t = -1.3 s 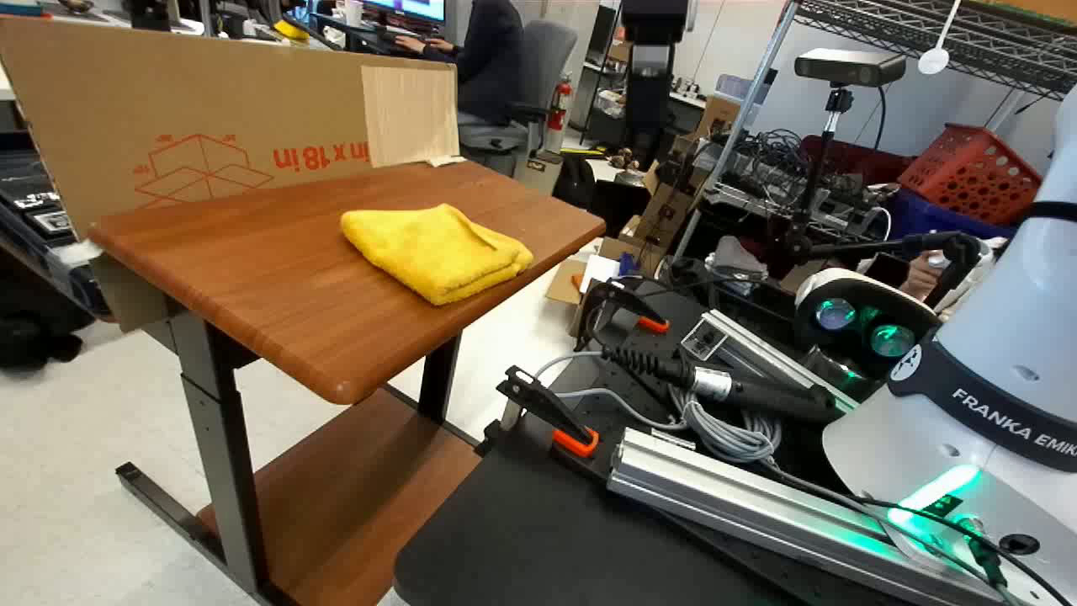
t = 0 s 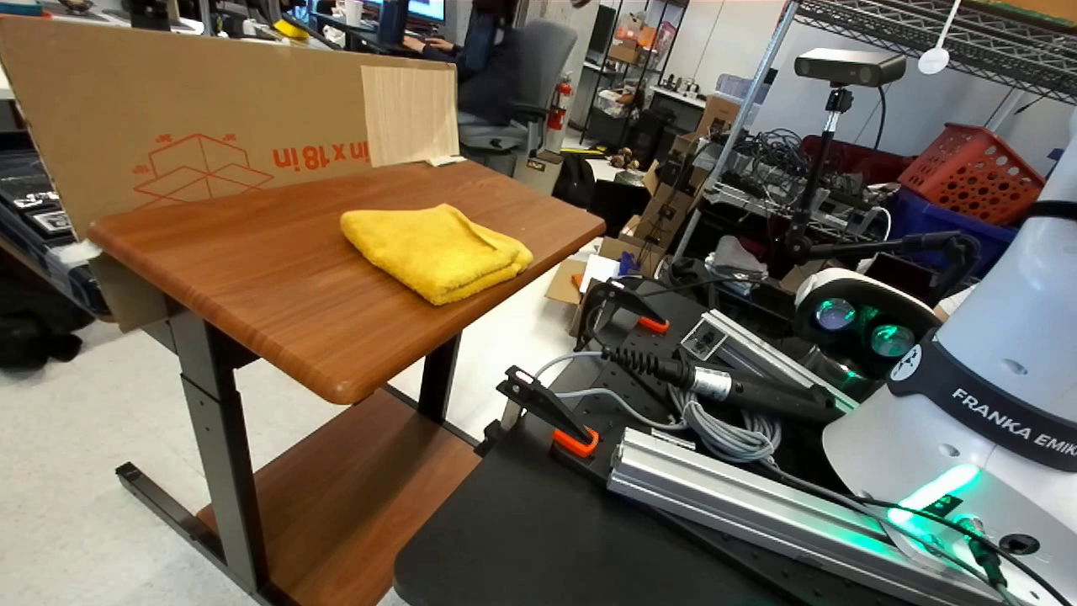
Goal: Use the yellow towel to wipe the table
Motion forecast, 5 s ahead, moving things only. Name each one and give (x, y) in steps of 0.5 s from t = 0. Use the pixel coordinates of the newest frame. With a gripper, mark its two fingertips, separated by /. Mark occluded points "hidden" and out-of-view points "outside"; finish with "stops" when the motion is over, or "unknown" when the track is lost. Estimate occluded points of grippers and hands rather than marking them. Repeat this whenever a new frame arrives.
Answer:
yellow towel: (436, 251) (436, 251) (436, 251) (447, 243) (460, 231) (493, 199) (510, 194) (504, 210) (473, 231) (410, 247) (351, 226)
gripper: (474, 71)/(397, 47) (453, 100)/(379, 79) (454, 145)/(379, 137) (487, 258)/(422, 270) (487, 251)/(426, 256) (514, 219)/(464, 208) (528, 216)/(482, 203) (539, 233)/(486, 232) (500, 246)/(442, 258) (458, 266)/(394, 289) (373, 241)/(295, 247)

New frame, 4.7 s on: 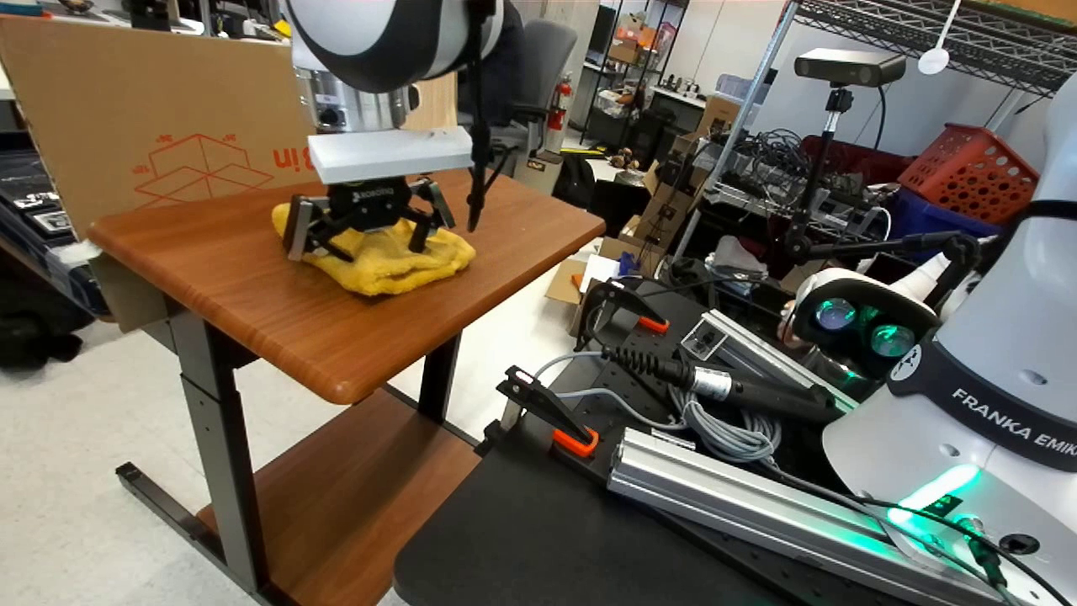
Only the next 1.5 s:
yellow towel: (375, 247) (329, 206) (418, 192) (490, 187)
gripper: (420, 262)/(349, 281) (360, 222)/(285, 217) (452, 211)/(397, 202) (514, 193)/(468, 181)

